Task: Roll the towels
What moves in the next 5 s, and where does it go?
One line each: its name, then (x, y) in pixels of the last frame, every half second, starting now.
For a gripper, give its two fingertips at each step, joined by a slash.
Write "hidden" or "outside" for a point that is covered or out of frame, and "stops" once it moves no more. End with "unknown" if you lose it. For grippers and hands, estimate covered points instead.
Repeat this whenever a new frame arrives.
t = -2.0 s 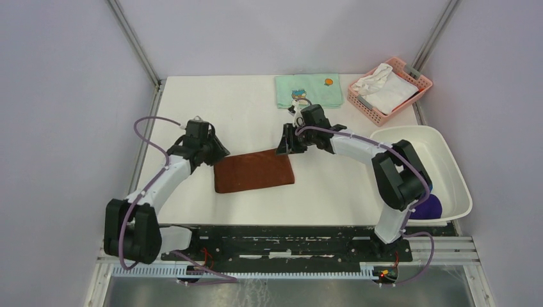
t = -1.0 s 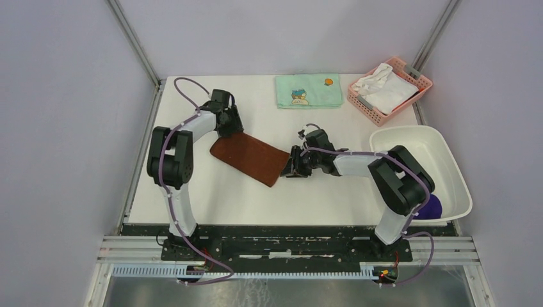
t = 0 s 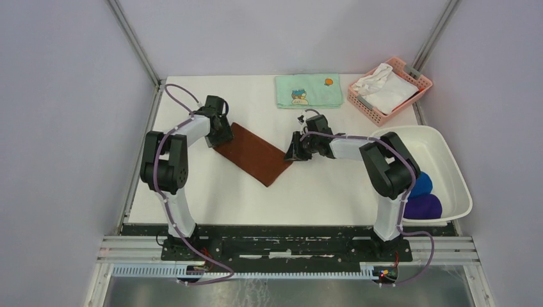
brown towel: (253, 154) (252, 155) (252, 156) (252, 156) (253, 157) (258, 161) stops
robot's left gripper: (217, 145)/(229, 141) (227, 140)/(242, 138) (261, 163)/(276, 169) (267, 177)/(275, 184) (269, 178)/(269, 178) (282, 179)/(282, 179) (282, 183)/(282, 183) (280, 181)/(287, 184) (280, 185)/(291, 192) (286, 188)/(286, 188) (279, 179)/(279, 179)
robot's right gripper: (286, 159)/(288, 160) (293, 174)/(298, 175) (309, 162)/(318, 163) (314, 164)/(324, 166) (312, 163)/(321, 166) (302, 162)/(311, 167) (285, 166)/(295, 170) (293, 169)/(293, 169) (296, 172)/(296, 172) (296, 171)/(296, 171) (297, 158)/(305, 162)

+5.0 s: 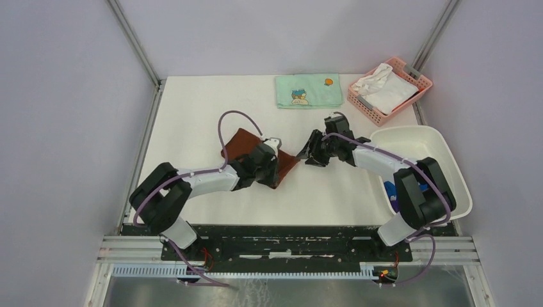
robot's right gripper: (297, 157)/(305, 162) (297, 165)/(301, 167) (289, 162)/(295, 165) (288, 154)/(298, 158) (296, 163)/(299, 164) (299, 156)/(307, 157) (303, 157)/(311, 160) (292, 164)/(298, 167) (287, 161)/(294, 165) (287, 162)/(293, 167) (291, 167)/(294, 169)

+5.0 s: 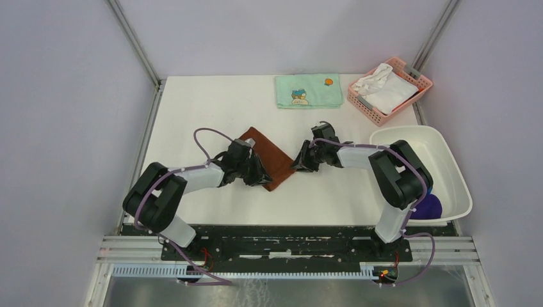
robot's left gripper: (269, 181)/(272, 181) (275, 177)/(288, 181) (281, 182)/(291, 190) (283, 179)/(290, 187) (285, 183)/(286, 184) (288, 182)/(289, 183) (286, 179)/(287, 179) (287, 178)/(287, 178) (286, 179)/(286, 178) (285, 178)/(285, 178) (279, 180)/(284, 178)
robot's right gripper: (292, 168)/(294, 169) (295, 170)/(296, 170) (297, 171)/(299, 172) (298, 171)/(300, 172) (298, 170)/(300, 171) (301, 145)/(310, 150) (303, 158)/(313, 164) (293, 163)/(303, 170) (289, 160)/(300, 165) (297, 163)/(298, 164) (299, 166)/(299, 166)

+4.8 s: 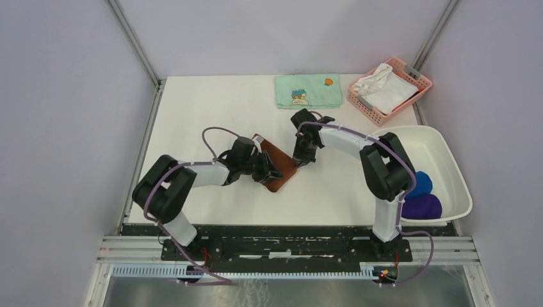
robot's left gripper: (281, 179)/(283, 178) (283, 178)/(295, 183) (292, 182)/(302, 191) (288, 178)/(296, 187) (286, 177)/(294, 185) (282, 174)/(289, 180) (286, 179)/(288, 180) (285, 178)/(287, 178) (288, 179)/(289, 179) (287, 180)/(289, 178) (275, 184)/(289, 183)
robot's right gripper: (297, 166)/(297, 166) (302, 167)/(302, 167) (301, 167)/(301, 167) (301, 167)/(301, 167) (301, 167)/(301, 167) (300, 167)/(300, 167) (299, 162)/(303, 163) (298, 159)/(309, 166) (287, 155)/(295, 164) (292, 162)/(295, 164) (297, 165)/(299, 166)

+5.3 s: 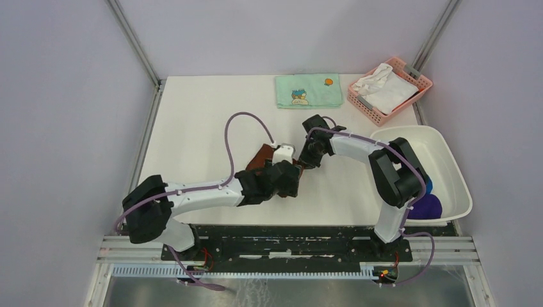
robot's left gripper: (280, 180)/(297, 184) (285, 181)/(299, 191) (290, 185)/(293, 188) (285, 180)/(286, 181) (284, 178)/(286, 178) (285, 177)/(286, 176) (281, 179)/(284, 178) (279, 181)/(293, 184) (286, 180)/(299, 186) (286, 181)/(290, 183) (276, 180)/(278, 180)
robot's right gripper: (298, 166)/(301, 167) (300, 167)/(302, 168) (299, 167)/(302, 169) (294, 160)/(302, 164) (289, 154)/(300, 162) (284, 154)/(293, 162) (288, 159)/(291, 161) (293, 163)/(297, 164) (295, 164)/(299, 165) (293, 164)/(297, 165) (285, 156)/(298, 161)

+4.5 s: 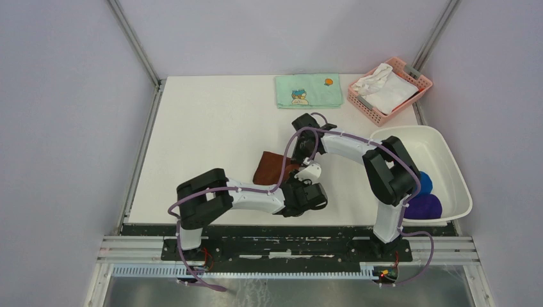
robot's left gripper: (286, 181)/(289, 183) (275, 179)/(277, 180) (278, 178)/(279, 177) (276, 178)/(280, 176) (273, 179)/(291, 181) (284, 176)/(300, 184) (286, 179)/(291, 182) (280, 174)/(281, 175) (282, 174)/(283, 173) (275, 177)/(281, 173) (272, 173)/(290, 174)
robot's right gripper: (292, 164)/(296, 166) (284, 155)/(298, 160) (278, 156)/(290, 164) (282, 160)/(287, 162) (289, 161)/(294, 164) (290, 162)/(295, 165) (289, 162)/(295, 165) (283, 156)/(297, 163) (278, 155)/(290, 164) (282, 160)/(288, 163) (288, 161)/(295, 164)

